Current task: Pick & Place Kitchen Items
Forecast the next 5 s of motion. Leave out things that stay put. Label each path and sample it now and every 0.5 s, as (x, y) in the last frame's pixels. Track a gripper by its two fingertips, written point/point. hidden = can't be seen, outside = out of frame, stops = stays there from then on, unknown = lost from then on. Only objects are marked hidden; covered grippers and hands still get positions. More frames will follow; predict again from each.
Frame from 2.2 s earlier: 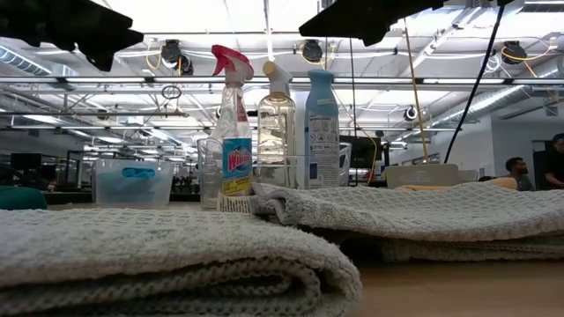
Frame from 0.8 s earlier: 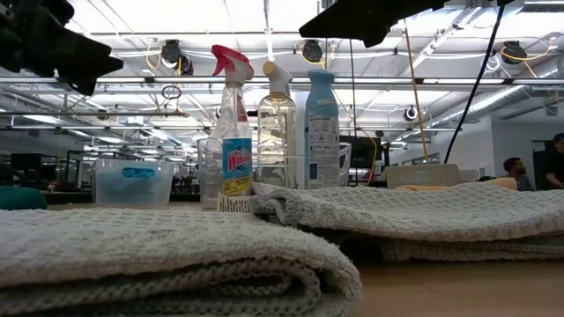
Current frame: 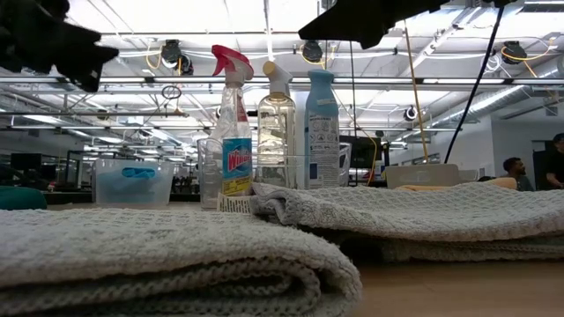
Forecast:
orange folded cloth: (451, 195) (451, 195) (451, 195) (451, 195) (451, 195) (451, 195) (451, 195) (451, 195) (451, 195) (451, 195) (465, 195)
robot's left gripper: (117, 50)/(99, 36) (130, 72)/(118, 60) (135, 76)/(123, 65) stops
robot's right gripper: (299, 44)/(300, 44) (299, 44)/(300, 44) (299, 44)/(300, 44) (300, 43)/(301, 43) (300, 42)/(301, 42) (304, 39)/(304, 39) (309, 28)/(309, 28) (314, 89)/(315, 88) (362, 140)/(360, 139) (371, 187)/(366, 189) (394, 212)/(387, 219)

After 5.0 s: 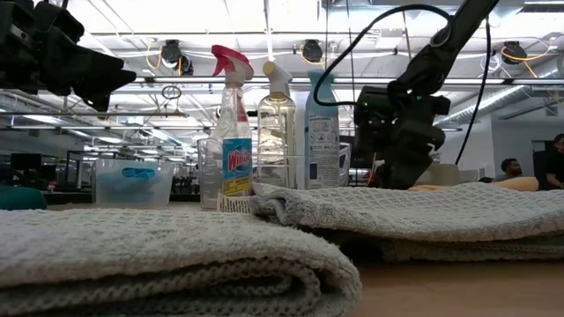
orange folded cloth: (465, 195) (464, 193) (434, 175) (418, 150) (419, 141) (422, 147) (424, 153) (429, 166) (430, 178) (427, 184) (426, 184)
robot's right gripper: (394, 212)/(387, 219) (387, 213)/(386, 213) (397, 175)/(397, 175) (405, 117)/(405, 117) (414, 101)/(414, 101) (422, 123)/(422, 123) (419, 143)/(419, 143) (426, 162)/(426, 162) (420, 178)/(420, 178) (417, 181)/(420, 177) (402, 162)/(410, 154)

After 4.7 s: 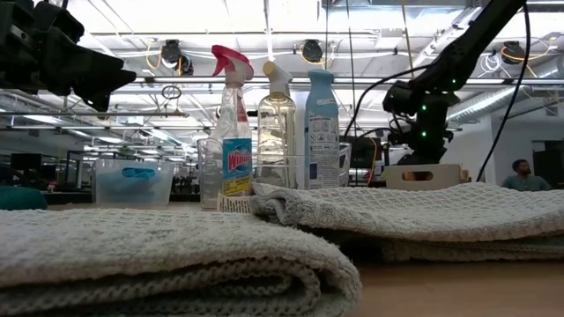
grey waffle towel: (428, 221) (428, 221) (428, 221) (428, 221) (426, 220) (414, 217) (402, 214) (341, 205) stops
robot's right gripper: (413, 181)/(419, 175) (392, 142)/(403, 134) (356, 94)/(363, 95) (345, 62)/(340, 73) (390, 69)/(359, 89) (393, 194)/(392, 195) (418, 236)/(418, 236) (322, 170)/(322, 169) (355, 131)/(357, 138) (390, 192)/(406, 203) (373, 202)/(388, 224)

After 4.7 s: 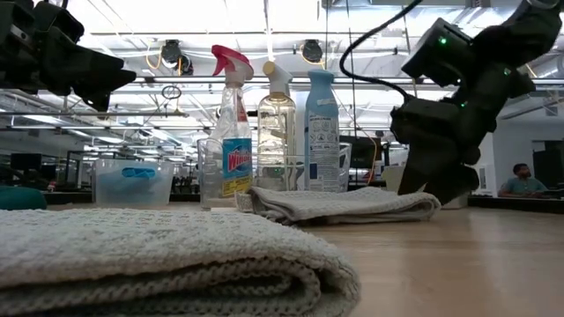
grey waffle towel: (342, 206) (335, 206) (330, 206) (334, 205) (337, 203) (335, 183) (368, 132) (397, 126) (410, 131) (408, 144) (415, 148)
robot's right gripper: (390, 200)/(405, 216) (368, 207)/(381, 229) (374, 218)/(382, 229) (377, 223)/(378, 224) (373, 210)/(373, 210) (366, 186)/(366, 186) (371, 91)/(371, 91) (402, 72)/(402, 72) (407, 96)/(407, 96) (406, 113)/(406, 113) (417, 114)/(417, 114)

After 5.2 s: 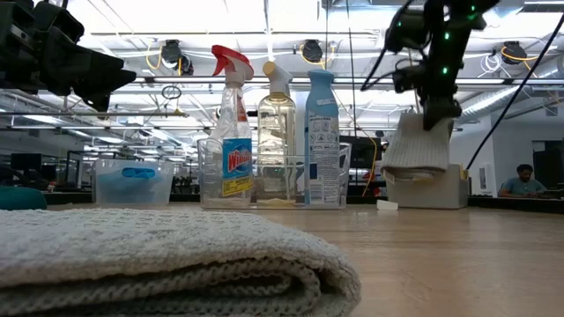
grey waffle towel: (417, 150) (422, 165) (424, 168) (426, 172) stops
robot's right gripper: (420, 125)/(420, 125) (427, 153)/(427, 153) (432, 154)/(432, 154) (425, 155)/(425, 155) (435, 168)/(436, 166) (429, 156)/(432, 142) (414, 151)/(422, 144) (423, 160)/(423, 160) (419, 192)/(419, 192) (411, 165)/(411, 165) (374, 115)/(374, 115)

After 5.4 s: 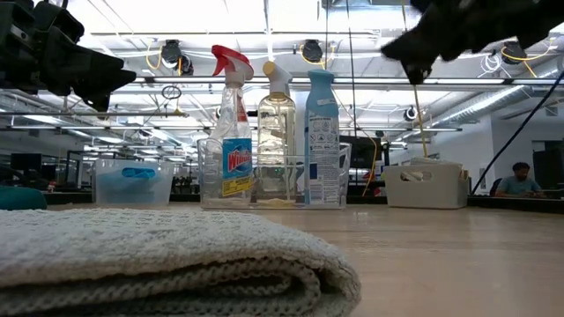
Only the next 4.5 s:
dark teal folded cloth: (7, 204) (7, 204) (7, 204) (14, 204) (22, 203) (99, 202) (115, 202) (148, 205) (247, 205) (307, 204)
robot's left gripper: (135, 76)/(123, 65) (133, 67)/(120, 48) (95, 73)/(92, 70) outside outside (205, 185)/(205, 184) (153, 158)/(152, 157) (134, 240)/(134, 240) (304, 163)/(304, 162) (284, 65)/(282, 52)
robot's right gripper: (372, 64)/(372, 64) outside (382, 7)/(382, 7) (383, 9)/(383, 9) (383, 8)/(383, 8) (382, 7)/(382, 7) (383, 13)/(383, 13) (380, 10)/(380, 10) (375, 24)/(375, 24) (352, 84)/(334, 87)

